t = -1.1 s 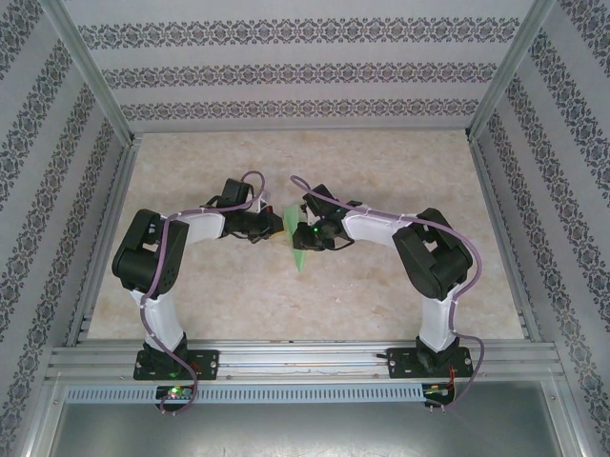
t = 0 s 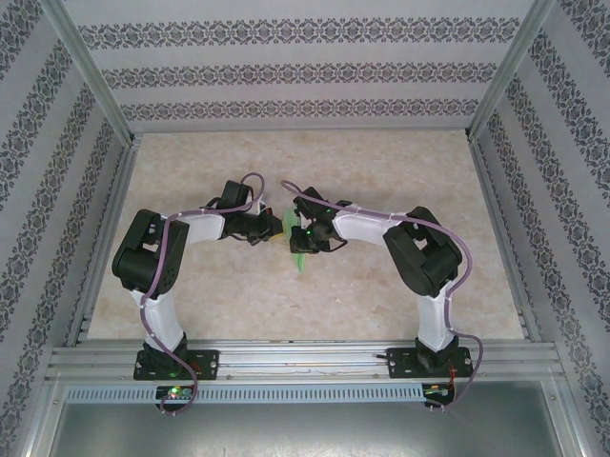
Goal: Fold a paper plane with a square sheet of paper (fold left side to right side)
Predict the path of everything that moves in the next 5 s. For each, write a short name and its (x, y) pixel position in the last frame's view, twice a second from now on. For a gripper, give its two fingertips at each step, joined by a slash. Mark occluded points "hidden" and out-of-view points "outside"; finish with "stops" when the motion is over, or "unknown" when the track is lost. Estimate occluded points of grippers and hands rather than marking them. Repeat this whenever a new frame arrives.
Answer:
green paper plane: (295, 237) (295, 236) (312, 194) (315, 184) (315, 188) (315, 189) (314, 191) (317, 193) stops
robot's left gripper: (285, 232)/(285, 232) (278, 234)/(285, 230) (237, 206)/(258, 204) (209, 226)/(237, 225) (211, 233)/(239, 232) (212, 235)/(240, 233) (212, 235)/(240, 233) (209, 223)/(238, 221) (208, 220)/(238, 218) (192, 207)/(224, 202) (166, 202)/(200, 194)
robot's right gripper: (295, 250)/(299, 250) (297, 251)/(297, 251) (316, 206)/(317, 206) (317, 192)/(318, 192) (318, 200)/(319, 200) (316, 202)/(319, 202) (312, 203)/(323, 203) (314, 205)/(326, 205) (313, 201)/(326, 201) (319, 189)/(340, 187) (390, 212)/(423, 218)

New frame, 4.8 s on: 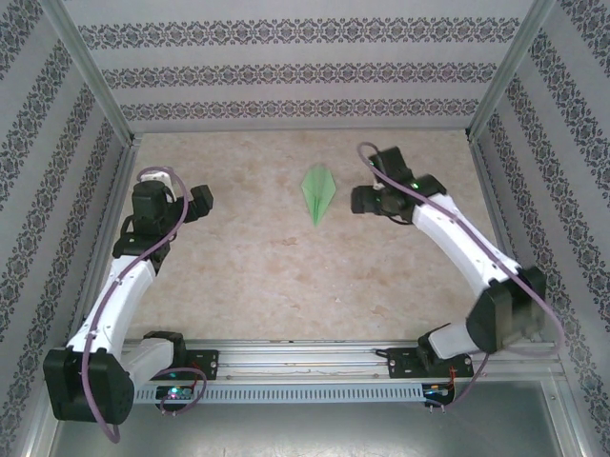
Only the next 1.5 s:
robot's left gripper: (171, 200)/(204, 191) (166, 201)/(200, 195) (179, 212)/(211, 211) (187, 216)/(218, 218)
robot's right gripper: (359, 202)/(387, 202) (403, 216)/(436, 224) (393, 211)/(425, 211) (392, 207)/(424, 207)

